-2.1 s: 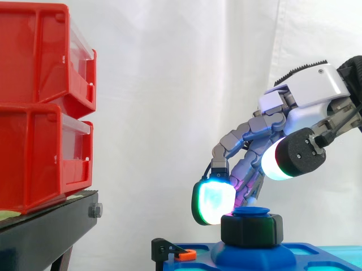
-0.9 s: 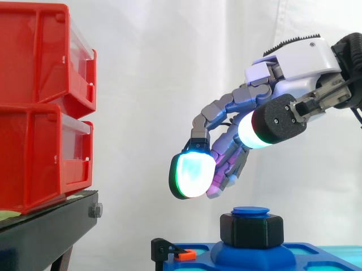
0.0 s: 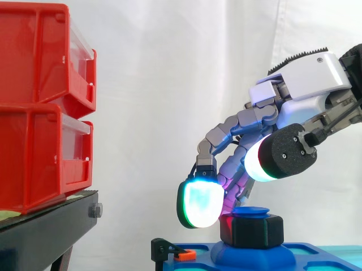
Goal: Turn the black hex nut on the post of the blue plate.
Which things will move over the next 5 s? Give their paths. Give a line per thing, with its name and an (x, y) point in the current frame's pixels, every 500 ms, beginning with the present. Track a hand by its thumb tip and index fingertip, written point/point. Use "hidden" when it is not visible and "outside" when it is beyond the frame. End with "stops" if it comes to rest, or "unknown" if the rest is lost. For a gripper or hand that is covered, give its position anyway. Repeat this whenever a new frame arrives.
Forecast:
five-fingered robot hand: (249, 169)/(201, 224) (256, 177)/(207, 228) (263, 181)/(209, 226) (260, 175)/(208, 220) (252, 167)/(202, 215) (248, 168)/(197, 218) (248, 183)/(195, 230) (254, 202)/(199, 238) (265, 222)/(203, 239) (272, 234)/(204, 240) (275, 238)/(204, 242)

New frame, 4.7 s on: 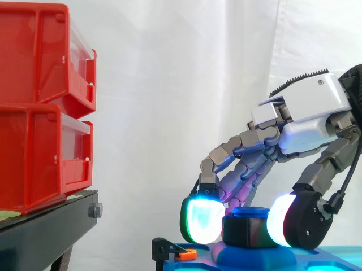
five-fingered robot hand: (273, 236)/(204, 240) (275, 240)/(204, 243) (282, 248)/(204, 244) (284, 252)/(204, 244) (284, 250)/(204, 244) (275, 211)/(200, 224) (261, 148)/(193, 191) (312, 121)/(247, 153) (355, 98)/(293, 119) (361, 94)/(306, 108) (361, 99)/(308, 106)

